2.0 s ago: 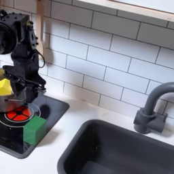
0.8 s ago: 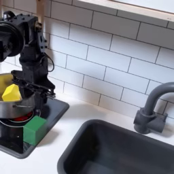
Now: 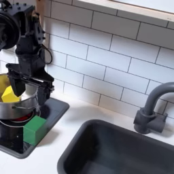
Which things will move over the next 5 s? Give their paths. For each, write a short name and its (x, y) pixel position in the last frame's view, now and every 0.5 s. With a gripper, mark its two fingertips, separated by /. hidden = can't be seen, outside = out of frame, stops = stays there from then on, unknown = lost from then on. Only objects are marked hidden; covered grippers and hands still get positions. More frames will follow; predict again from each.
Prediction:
yellow block: (12, 94) (12, 94) (12, 94) (12, 94) (12, 94) (12, 94) (13, 94) (15, 93) (16, 92) (18, 87) (21, 78)
gripper: (22, 91)/(41, 97) (12, 89)/(33, 94) (5, 84)/(27, 88) (5, 84)/(26, 88) (5, 88)/(25, 92) (5, 93)/(25, 97) (5, 95)/(24, 99) (7, 98)/(22, 101) (9, 98)/(23, 101) (11, 88)/(26, 91) (14, 76)/(29, 79)

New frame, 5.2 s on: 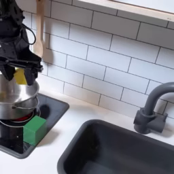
yellow block: (22, 74) (42, 86) (61, 103) (79, 115) (93, 124) (98, 130) (101, 150) (101, 165) (100, 169) stops
gripper: (16, 75)/(32, 78) (36, 83)/(51, 87) (52, 101)/(67, 106) (71, 113)/(86, 121) (84, 122)/(99, 131) (93, 128)/(107, 138) (91, 131)/(107, 143) (85, 127)/(104, 140) (60, 114)/(80, 125) (41, 109)/(62, 119) (31, 111)/(52, 121)

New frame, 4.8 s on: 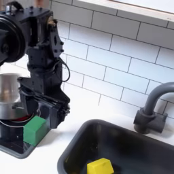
green block: (35, 130) (35, 130) (35, 130) (35, 130) (35, 130) (35, 130) (35, 130) (35, 130) (35, 130) (34, 128) (32, 123)
gripper: (35, 110)/(56, 120) (29, 111)/(50, 120) (29, 114)/(50, 123) (29, 117)/(50, 126) (27, 117)/(47, 125) (26, 121)/(46, 130) (28, 127)/(48, 135) (29, 130)/(49, 138) (33, 132)/(45, 137) (35, 132)/(45, 136) (32, 123)/(42, 127)

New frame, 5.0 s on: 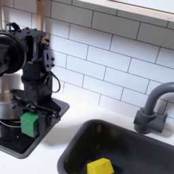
green block: (32, 123) (27, 107) (23, 88) (21, 85) (19, 82) (17, 79) (14, 87) (6, 96) (4, 97) stops
gripper: (32, 123)/(42, 127) (27, 107)/(38, 111) (23, 89)/(34, 92) (23, 83)/(34, 85) (22, 80)/(33, 83) (17, 77)/(27, 80) (12, 74)/(24, 77) (6, 77)/(26, 83) (7, 82)/(23, 88) (15, 91)/(17, 92) (18, 95)/(18, 95)

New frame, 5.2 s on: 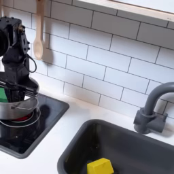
silver metal pot: (11, 96) (12, 98) (15, 100) (17, 101) stops
green block: (3, 97) (4, 98) (6, 100) (8, 101) stops
gripper: (18, 100)/(18, 100) (23, 102)/(23, 102) (24, 102)/(24, 102) (29, 101)/(29, 101) (24, 98)/(29, 100) (12, 84)/(33, 91) (19, 82)/(41, 88) (30, 93)/(52, 100) (53, 110)/(76, 119) (72, 122)/(95, 134) (76, 130)/(97, 143)

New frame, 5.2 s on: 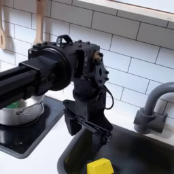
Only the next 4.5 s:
gripper: (77, 131)/(97, 144) (81, 131)/(100, 144) (77, 133)/(96, 146) (76, 132)/(94, 145) (58, 123)/(77, 135) (46, 115)/(66, 125) (35, 108)/(56, 117) (28, 99)/(47, 106) (29, 99)/(47, 105) (40, 101)/(53, 106)

